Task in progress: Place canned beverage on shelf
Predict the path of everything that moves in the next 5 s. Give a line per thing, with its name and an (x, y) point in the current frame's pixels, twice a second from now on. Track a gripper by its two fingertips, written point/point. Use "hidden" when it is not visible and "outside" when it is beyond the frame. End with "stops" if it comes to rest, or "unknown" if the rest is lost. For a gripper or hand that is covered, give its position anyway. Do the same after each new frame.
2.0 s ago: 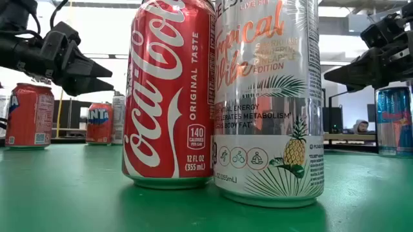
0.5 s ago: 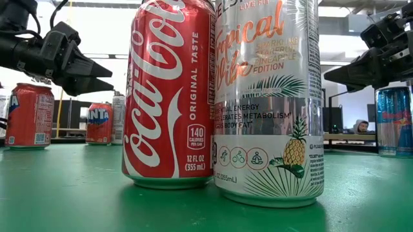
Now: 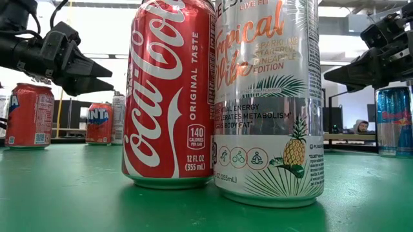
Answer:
robot's left gripper: (113, 86)/(112, 77) (112, 88)/(115, 71) (120, 47)/(115, 23) (162, 17)/(158, 1) (208, 42)/(201, 31) (227, 74)/(217, 63) (221, 95)/(212, 87) (217, 100)/(207, 95) (216, 102)/(207, 99) (215, 102)/(208, 101) (216, 73)/(211, 70)
robot's right gripper: (327, 81)/(326, 81) (327, 80)/(326, 81) (324, 35)/(323, 36) (303, 9)/(301, 11) outside/(300, 6) outside/(307, 9) outside/(310, 10) stops

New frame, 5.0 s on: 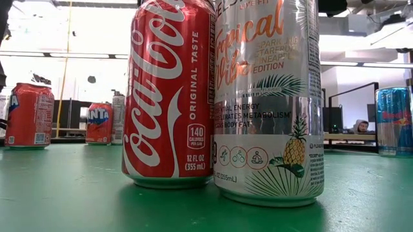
robot's left gripper: (216, 73)/(211, 70) (235, 22)/(236, 16) (250, 50)/(253, 45) (246, 84)/(249, 81) (247, 97)/(250, 96) (246, 101)/(248, 100) (243, 86)/(246, 85) (209, 46)/(212, 44) (157, 23)/(157, 13) (140, 23)/(140, 11) (135, 24)/(135, 10)
robot's right gripper: outside/(309, 10) outside/(314, 7) outside/(312, 9) (326, 3)/(310, 13) (326, 3)/(310, 14) (326, 4)/(310, 14) (325, 4)/(310, 14) (295, 33)/(291, 39) (271, 64)/(270, 66) (259, 89)/(259, 89) (252, 106)/(252, 106)

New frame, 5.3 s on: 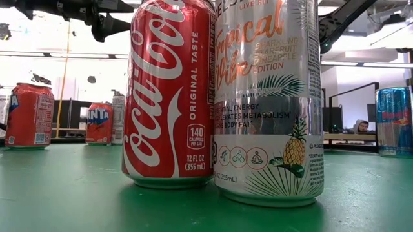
robot's left gripper: (135, 25)/(135, 10) (134, 26)/(135, 12) (134, 28)/(134, 14) (134, 28)/(135, 14) (134, 28)/(135, 14) (134, 28)/(135, 15) (134, 28)/(135, 15) (134, 28)/(135, 15) (133, 33)/(134, 19) (142, 41)/(136, 24) (148, 42)/(139, 26)
robot's right gripper: (247, 110)/(247, 110) (243, 115)/(243, 115) (242, 112)/(242, 112) (242, 111)/(242, 111) (239, 108)/(239, 108) (241, 110)/(241, 110) (233, 103)/(233, 103) (234, 103)/(234, 103) (245, 87)/(245, 87) (265, 23)/(265, 24) (242, 28)/(239, 31)

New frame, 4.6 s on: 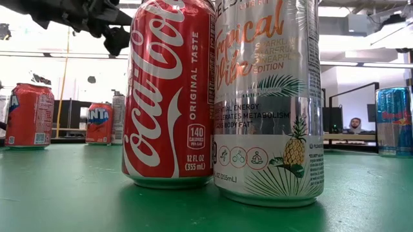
robot's right gripper: (268, 18)/(267, 19) (239, 31)/(234, 36) (242, 34)/(227, 48) (236, 79)/(225, 86) (236, 91)/(225, 97) (237, 91)/(229, 97) (255, 71)/(247, 77) (261, 70)/(257, 74) (262, 88)/(260, 91) (261, 88)/(260, 91) (259, 57)/(258, 63)

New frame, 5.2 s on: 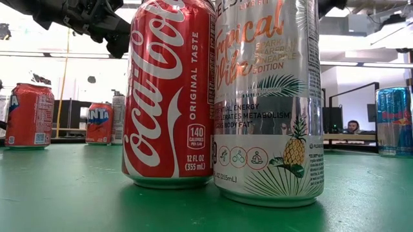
robot's left gripper: (147, 47)/(139, 33) (144, 33)/(137, 21) (138, 25)/(132, 11) stops
robot's right gripper: (269, 51)/(265, 61) (271, 86)/(272, 87) (269, 105)/(269, 105) (267, 104)/(267, 104) (267, 102)/(267, 102) (266, 99)/(266, 99) (264, 97)/(264, 97) (263, 95)/(263, 96) (258, 97)/(258, 97) stops

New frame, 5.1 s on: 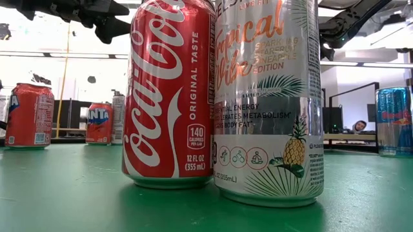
robot's left gripper: (138, 28)/(131, 14) (138, 27)/(131, 14) (139, 25)/(132, 12) (139, 24)/(132, 10) (139, 22)/(133, 9) (139, 22)/(133, 9) (139, 23)/(133, 10) (137, 31)/(131, 18) (138, 34)/(131, 18) (137, 37)/(135, 21) (137, 48)/(132, 33)
robot's right gripper: (260, 99)/(260, 99) (281, 61)/(281, 61) (357, 67)/(357, 68) (377, 76)/(379, 77) (379, 76)/(386, 81) (368, 75)/(375, 81) (332, 20)/(338, 43) outside outside outside outside

